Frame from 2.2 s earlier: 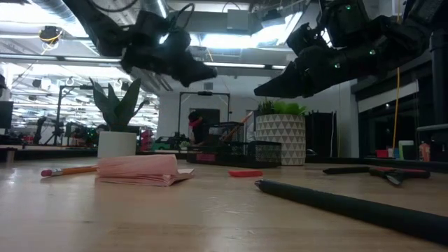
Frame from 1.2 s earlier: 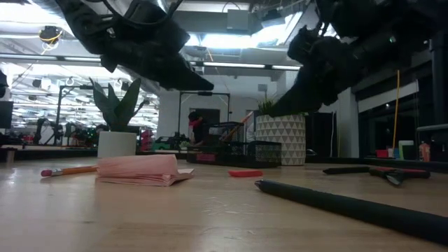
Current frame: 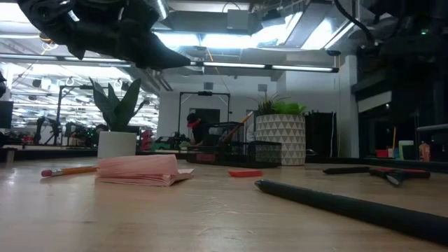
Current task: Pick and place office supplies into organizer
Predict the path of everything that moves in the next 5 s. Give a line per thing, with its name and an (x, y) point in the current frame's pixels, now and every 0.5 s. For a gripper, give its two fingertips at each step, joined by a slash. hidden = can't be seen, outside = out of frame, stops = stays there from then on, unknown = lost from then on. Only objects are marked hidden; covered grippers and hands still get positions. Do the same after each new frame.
red and black scissors: (397, 175) (397, 175) (397, 175) (397, 175) (397, 175) (395, 175) (393, 174) (386, 165) (362, 133) (330, 92) (302, 65)
robot's left gripper: (191, 62)/(191, 62) (188, 68)/(188, 68) (186, 73)/(186, 73) (186, 73)/(186, 73) (186, 73)/(186, 73) (186, 73)/(186, 73) (186, 73)/(186, 73) (186, 74)/(186, 74) (187, 73)/(187, 73) (191, 62)/(191, 62) (195, 39)/(195, 37)
robot's right gripper: (395, 127)/(395, 127) (414, 139)/(415, 139) (416, 159)/(421, 160) (413, 165)/(422, 165) (414, 179)/(423, 178) (417, 184)/(427, 183) (420, 183)/(421, 183) (401, 164)/(401, 164) (381, 126)/(382, 126) (341, 83)/(342, 82) (309, 50)/(310, 49)

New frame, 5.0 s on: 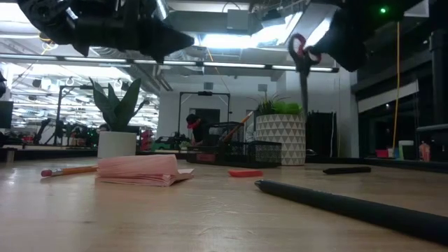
red and black scissors: (303, 65) (289, 62) (287, 61) (286, 61) (283, 61) (277, 62) (272, 62) (251, 51) (226, 45) (216, 57) (218, 75)
robot's left gripper: (195, 41)/(195, 39) (216, 33)/(216, 26) (249, 35)/(252, 28) (271, 37)/(274, 29) (272, 37)/(275, 29) (273, 37)/(274, 35) (272, 38)/(272, 37) (252, 26)/(252, 25) (216, 31)/(216, 30) (208, 35)/(208, 35) (216, 57)/(216, 56)
robot's right gripper: (311, 52)/(311, 51) (297, 44)/(297, 44) (294, 43)/(294, 42) (293, 43)/(293, 43) (292, 43)/(292, 42) (289, 42)/(289, 42) (288, 43)/(289, 41) (284, 39)/(288, 32) (289, 62)/(290, 61) (284, 67)/(284, 67) (281, 75)/(281, 75)

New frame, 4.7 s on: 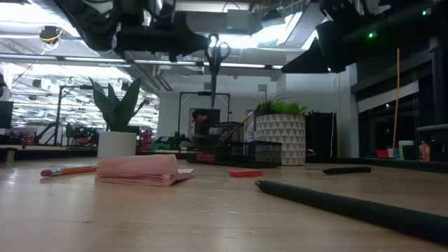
red and black scissors: (216, 63) (220, 85) (222, 97) (221, 107) (219, 114) (216, 122) stops
robot's left gripper: (211, 42)/(212, 42) (217, 67)/(218, 66) (220, 82)/(221, 81) (219, 88)/(221, 87) (217, 91)/(220, 88) (223, 70)/(225, 66) (209, 65)/(209, 64) (175, 75)/(175, 75) (151, 86)/(151, 86) (134, 80)/(134, 80) (119, 103)/(119, 103)
robot's right gripper: (282, 71)/(282, 71) (282, 76)/(282, 76) (282, 77)/(282, 77) (282, 77)/(282, 77) (282, 77)/(282, 77) (282, 77)/(282, 77) (282, 77)/(282, 77) (281, 80)/(281, 80) (281, 83)/(281, 83) (282, 91)/(283, 91) (286, 96)/(286, 96)

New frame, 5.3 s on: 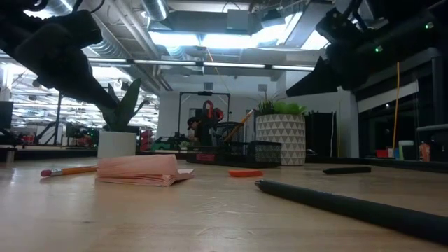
robot's left gripper: (116, 107)/(116, 107) (113, 112)/(113, 110) (111, 116)/(111, 113) (116, 130)/(122, 128) (115, 134)/(123, 136) (105, 145)/(119, 146) (101, 154)/(115, 157) (97, 162)/(111, 166) (99, 165)/(111, 168) (101, 166)/(111, 168) (104, 165)/(111, 167)

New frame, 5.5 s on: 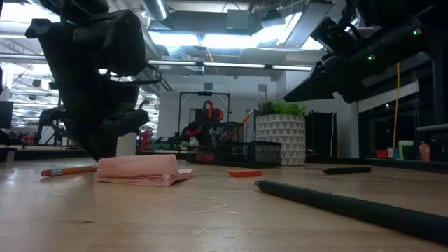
robot's left gripper: (106, 164)/(111, 166) (117, 147)/(121, 148) (154, 106)/(156, 106) (189, 82)/(191, 81) (201, 92)/(202, 91) (200, 98)/(201, 97) (206, 123)/(208, 123) (206, 136)/(208, 136) (203, 141)/(205, 141) (203, 140)/(206, 140) (208, 130)/(211, 129)

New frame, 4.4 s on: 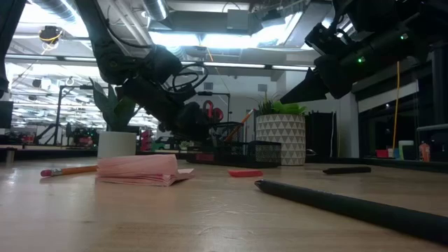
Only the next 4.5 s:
robot's left gripper: (203, 140)/(206, 140) (206, 134)/(209, 133) (204, 97)/(206, 95) (184, 59)/(183, 56) (162, 82)/(161, 80) (163, 78)/(163, 78) (163, 79)/(163, 78) (163, 78)/(163, 78) (158, 70)/(158, 70) (156, 75)/(156, 75)
robot's right gripper: (280, 102)/(280, 102) (280, 102)/(280, 102) (280, 102)/(280, 102) (281, 102)/(281, 102) (283, 106)/(283, 106) (282, 106)/(283, 106) (279, 96)/(280, 96) (311, 99)/(311, 99) (335, 109)/(333, 109) (353, 132)/(346, 130)

